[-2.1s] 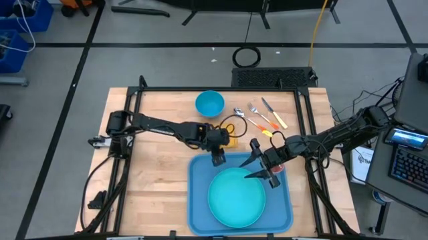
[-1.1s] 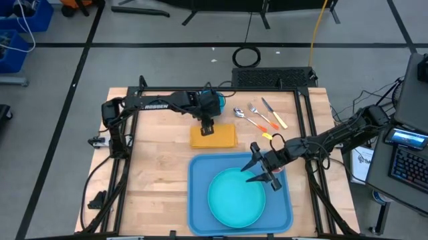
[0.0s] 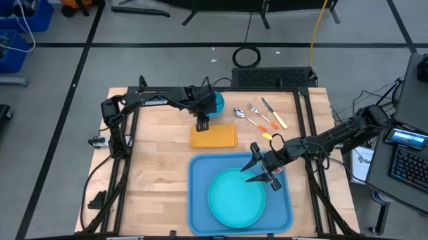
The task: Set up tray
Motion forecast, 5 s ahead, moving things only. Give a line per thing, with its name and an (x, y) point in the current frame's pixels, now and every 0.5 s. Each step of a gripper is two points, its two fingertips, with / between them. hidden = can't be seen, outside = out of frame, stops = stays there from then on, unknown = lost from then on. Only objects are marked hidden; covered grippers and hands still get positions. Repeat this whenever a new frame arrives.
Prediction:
small blue bowl: (210, 104) (210, 104) (210, 104) (208, 99) (207, 97) (213, 118) (218, 138) (223, 157) (224, 168) (228, 173) (233, 177)
robot's left gripper: (207, 114)/(207, 120) (207, 113)/(207, 119) (207, 113)/(208, 118) (206, 112)/(206, 112) (207, 114)/(207, 114) (210, 137)/(210, 137) (213, 158)/(213, 158) (214, 172)/(214, 173) (215, 183)/(214, 183) (218, 187)/(218, 188) (223, 193)/(223, 193)

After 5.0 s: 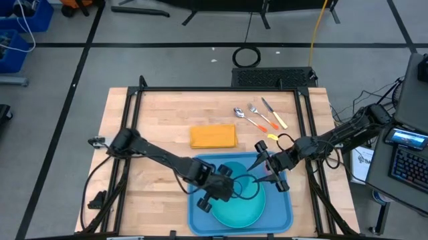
small blue bowl: (233, 177) (235, 185) (235, 189) (236, 192) stops
robot's left gripper: (223, 193)/(223, 193) (221, 198)/(221, 198) (222, 203)/(222, 203) (222, 207)/(222, 207) (222, 207)/(221, 208) (224, 204)/(223, 205) (226, 201)/(222, 205) (217, 188)/(213, 193) (210, 184)/(207, 188) (207, 188)/(204, 193) (207, 189)/(205, 194)

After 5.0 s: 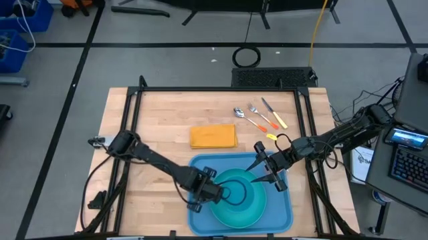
robot's left gripper: (207, 189)/(205, 194) (211, 191)/(209, 196) (207, 183)/(205, 188) (207, 156)/(206, 161) (197, 141)/(197, 146) (190, 144)/(189, 150) (187, 145)/(187, 150) (188, 139)/(188, 146) (191, 139)/(190, 149) (194, 139)/(192, 149) (195, 138)/(194, 147)

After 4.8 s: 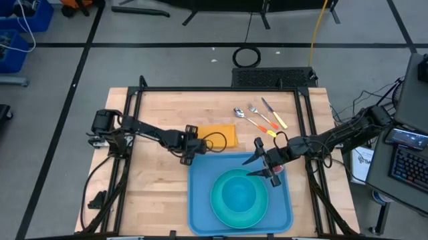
folded yellow napkin: (213, 136) (214, 135) (211, 134) (209, 134) (207, 140) (205, 147) (202, 154) (202, 163) (201, 172) (202, 178) (201, 186)
robot's left gripper: (195, 138)/(193, 148) (196, 141)/(195, 145) (194, 139)/(194, 139) (190, 138)/(190, 138) (188, 151)/(188, 151) (186, 159)/(186, 159) (191, 171)/(191, 171) (195, 178)/(195, 178) (197, 191)/(197, 191) (199, 195)/(199, 195) (205, 200)/(205, 201)

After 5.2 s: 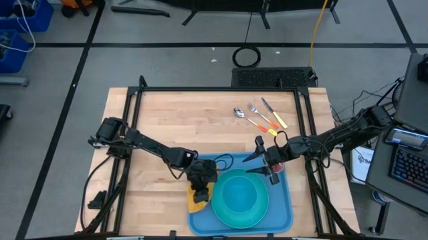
robot's left gripper: (206, 200)/(206, 201) (206, 200)/(206, 203) (214, 180)/(214, 185) (213, 170)/(213, 174) stops
robot's right gripper: (246, 171)/(243, 162) (246, 171)/(242, 162) (242, 167)/(241, 158) (250, 172)/(250, 164) (261, 188)/(264, 182) (272, 197)/(277, 192) (272, 197)/(278, 192) (267, 197)/(273, 192) (265, 198)/(271, 194) (266, 200)/(270, 196) (267, 198)/(268, 197)

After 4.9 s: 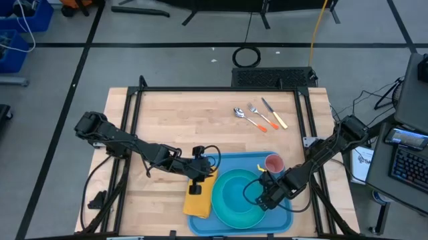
small blue bowl: (239, 194) (247, 206) (248, 198) (247, 191) (247, 188) stops
teal plate: (239, 199) (249, 216) (249, 211) (249, 205) (249, 201) stops
robot's right gripper: (267, 199)/(269, 197) (270, 196)/(271, 196) (269, 191)/(270, 191) (270, 185)/(271, 185) (270, 182)/(270, 182) (267, 180)/(269, 178) (267, 183)/(270, 179) (267, 188)/(269, 184) (255, 195)/(256, 191) (249, 198)/(249, 196) (250, 201)/(250, 201)

